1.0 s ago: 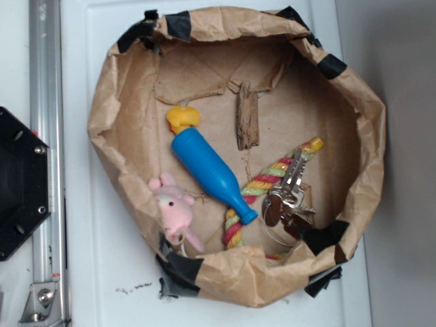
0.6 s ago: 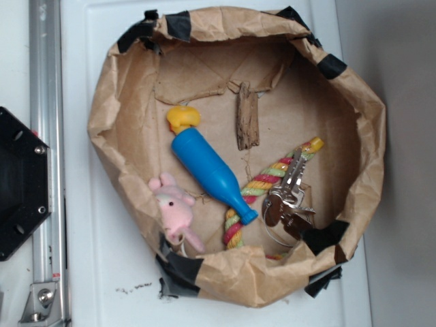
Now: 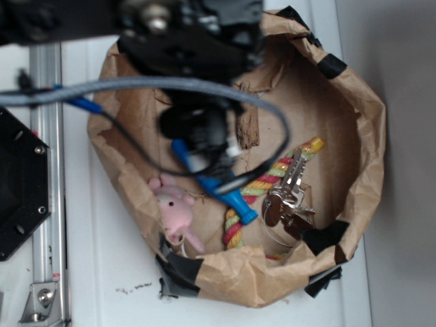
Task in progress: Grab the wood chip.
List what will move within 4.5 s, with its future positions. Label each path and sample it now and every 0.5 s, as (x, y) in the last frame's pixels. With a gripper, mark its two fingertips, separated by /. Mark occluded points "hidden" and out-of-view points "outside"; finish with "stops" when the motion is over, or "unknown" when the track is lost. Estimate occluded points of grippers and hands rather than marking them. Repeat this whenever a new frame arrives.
brown wood chip: (247, 117) hidden hidden hidden hidden hidden (239, 117) (238, 117) (233, 112) (253, 123)
pink plush bunny: (174, 210) (174, 210) (174, 210) (175, 210) (178, 213) (181, 216) (184, 219) (185, 223) stops
robot's right gripper: (192, 78)/(227, 150) (218, 74)/(262, 138) (222, 128)/(280, 166) (220, 139)/(282, 171) (214, 117)/(266, 148) (211, 108)/(260, 135) (229, 103)/(271, 125) (230, 104)/(256, 118) (239, 90)/(265, 108) (276, 108)/(299, 144)

